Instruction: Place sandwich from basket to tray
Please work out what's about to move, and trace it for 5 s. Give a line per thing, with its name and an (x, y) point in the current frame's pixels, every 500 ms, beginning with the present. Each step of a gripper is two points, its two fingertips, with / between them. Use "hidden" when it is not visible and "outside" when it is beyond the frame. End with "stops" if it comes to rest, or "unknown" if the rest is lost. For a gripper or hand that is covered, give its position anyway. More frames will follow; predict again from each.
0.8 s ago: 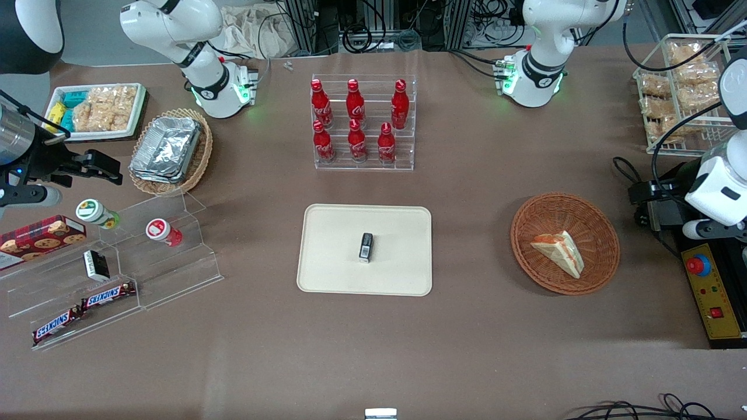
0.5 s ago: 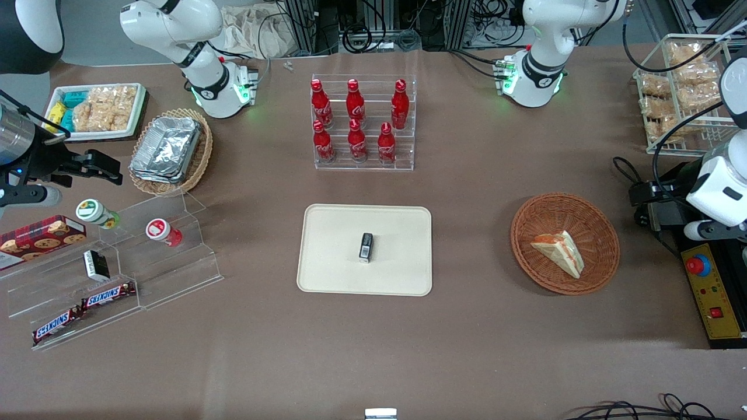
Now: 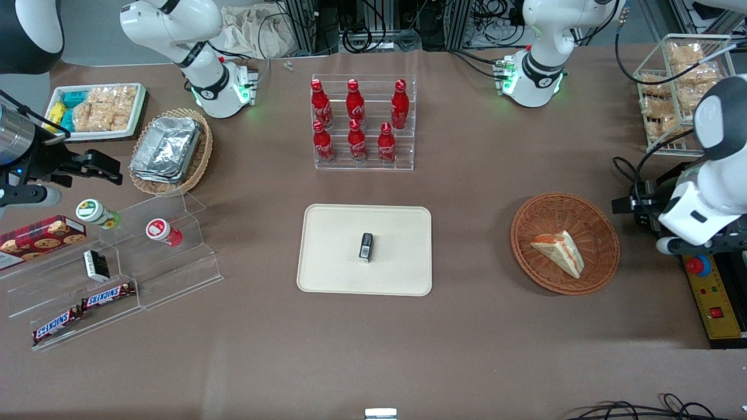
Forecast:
wrapped triangular sandwich: (560, 252) (560, 252) (560, 252) (562, 251) (564, 250) (583, 226) (563, 216) (497, 220) (438, 235) (414, 253) hidden
gripper: (616, 216)/(659, 213) (587, 239)/(622, 230) (569, 261)/(592, 239) (558, 262)/(577, 238) (564, 256)/(572, 245) (591, 225)/(600, 217) (560, 212)/(567, 208) (501, 201)/(510, 200) (417, 222)/(424, 222) (412, 249)/(418, 250) (406, 251)/(424, 252)

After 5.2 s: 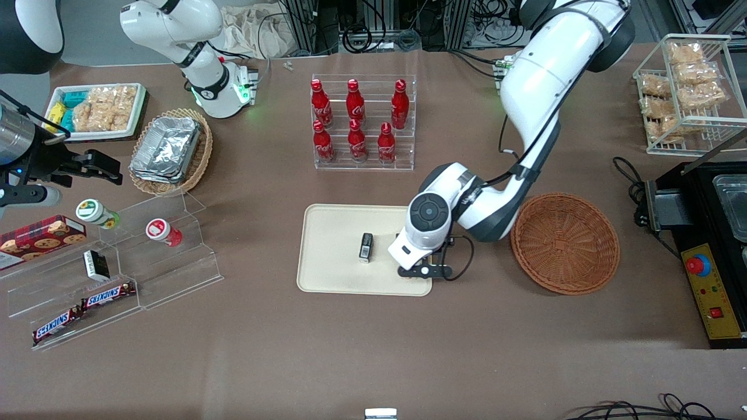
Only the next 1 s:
gripper: (410, 250)/(436, 250) (457, 229)/(496, 229) (556, 213)/(601, 213)

